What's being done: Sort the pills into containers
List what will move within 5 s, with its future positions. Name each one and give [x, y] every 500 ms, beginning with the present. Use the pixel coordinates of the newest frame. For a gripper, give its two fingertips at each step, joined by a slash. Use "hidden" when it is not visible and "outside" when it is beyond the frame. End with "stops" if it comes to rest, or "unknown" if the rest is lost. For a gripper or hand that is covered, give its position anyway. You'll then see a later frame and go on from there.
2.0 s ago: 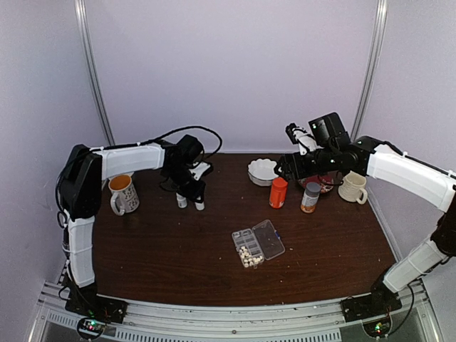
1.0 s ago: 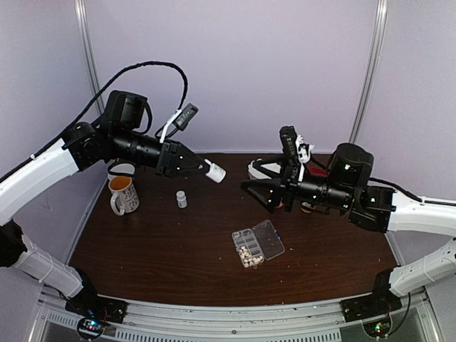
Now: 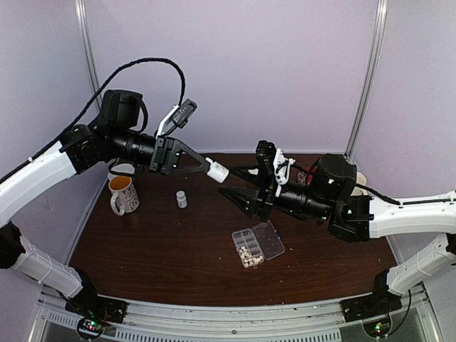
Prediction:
white pill bottle: [217, 171] [219, 172] [219, 172] [219, 172] [221, 175] [222, 178] [223, 181] [220, 185] [209, 196] [204, 199] [202, 198]
white bottle cap: [208, 164] [209, 165] [210, 165] [210, 166] [212, 170] [213, 173] [214, 176] [210, 181] [198, 192] [193, 196] [191, 196]
robot's left gripper: [209, 166]/[209, 167] [211, 169]/[212, 170] [210, 168]/[210, 168] [210, 167]/[210, 168] [211, 172]/[213, 171] [202, 161]/[208, 153] [175, 133]/[177, 155] [183, 158]/[179, 204] [195, 173]/[188, 211] [196, 180]/[190, 209] [194, 189]/[191, 204]
robot's right gripper: [220, 188]/[229, 168] [221, 181]/[228, 167] [219, 184]/[225, 171] [220, 182]/[225, 172] [222, 186]/[228, 175] [224, 187]/[231, 176] [233, 189]/[237, 179] [225, 196]/[227, 187] [214, 206]/[215, 197] [210, 208]/[211, 200] [209, 207]/[210, 199]

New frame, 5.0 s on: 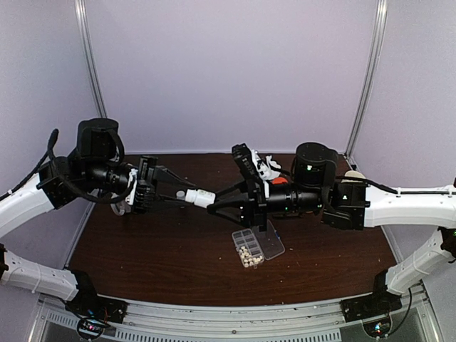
white pill bottle: [202, 198] [201, 202] [201, 202] [201, 200] [208, 191] [214, 179] [214, 186] [213, 192] [208, 202] [197, 203] [188, 202]
white bottle cap: [191, 196] [190, 199] [190, 199] [191, 198] [197, 188] [204, 174] [203, 181] [203, 188] [198, 199] [186, 200] [177, 200]
robot's left gripper: [194, 189]/[191, 204] [193, 193]/[190, 206] [193, 193]/[190, 206] [193, 193]/[190, 205] [198, 181]/[196, 193] [205, 173]/[206, 176] [193, 174]/[197, 170] [171, 156]/[174, 175] [172, 169]/[167, 213] [175, 183]/[170, 216] [178, 189]/[174, 212]
robot's right gripper: [209, 207]/[210, 199] [208, 210]/[210, 193] [205, 208]/[207, 193] [204, 208]/[205, 199] [211, 198]/[212, 187] [215, 188]/[219, 175] [214, 192]/[219, 180] [215, 200]/[219, 189] [211, 211]/[213, 200] [198, 210]/[199, 200] [192, 209]/[194, 199]

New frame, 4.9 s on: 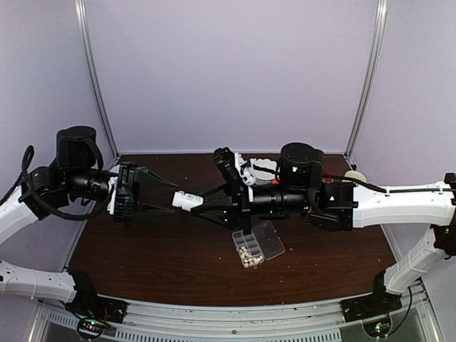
white pill bottle: [189, 202] [186, 202] [187, 200] [204, 181] [215, 182] [241, 198] [254, 210] [258, 224] [261, 239] [264, 245] [263, 248]
white bottle cap: [177, 199] [175, 201] [175, 199] [192, 176] [203, 174] [183, 150] [181, 160] [181, 172] [182, 184] [182, 193] [182, 193]
robot's left gripper: [177, 188]/[173, 212] [178, 191]/[175, 211] [178, 194]/[175, 208] [192, 171]/[191, 181] [200, 170]/[201, 175] [177, 145]/[179, 151] [181, 162]/[184, 168] [174, 172]/[179, 179] [179, 184]/[183, 191] [180, 191]/[183, 198] [180, 190]/[183, 197]
robot's right gripper: [193, 209]/[194, 199] [190, 210]/[191, 200] [190, 209]/[191, 199] [205, 189]/[210, 176] [216, 189]/[221, 176] [244, 208]/[250, 198] [254, 217]/[260, 209] [261, 239]/[267, 232] [261, 249]/[266, 242] [264, 251]/[269, 245] [263, 254]/[269, 249]

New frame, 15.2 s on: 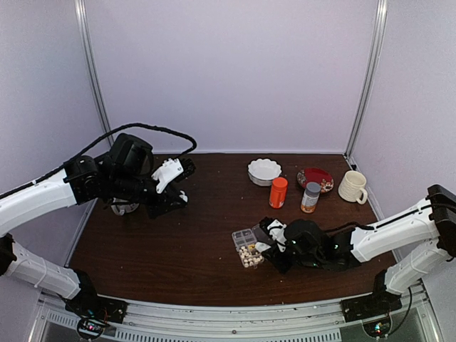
white pill bottle: [264, 248] [263, 250] [263, 252] [262, 252] [262, 252] [261, 251] [260, 251] [262, 250] [265, 238] [269, 225] [271, 218]
robot's left gripper: [181, 197]/[184, 204] [181, 197]/[184, 204] [181, 197]/[184, 204] [181, 197]/[184, 204] [181, 197]/[184, 204] [181, 197]/[184, 204] [181, 198]/[184, 204] [181, 198]/[184, 205] [181, 198]/[184, 205] [181, 199]/[184, 206] [185, 188]/[188, 194]
robot's right gripper: [264, 253]/[269, 248] [264, 255]/[269, 250] [264, 257]/[269, 252] [263, 258]/[268, 252] [263, 257]/[268, 252] [262, 257]/[267, 251] [261, 257]/[267, 251] [262, 256]/[267, 250] [266, 255]/[271, 250] [268, 246]/[273, 241] [278, 204]/[284, 198]

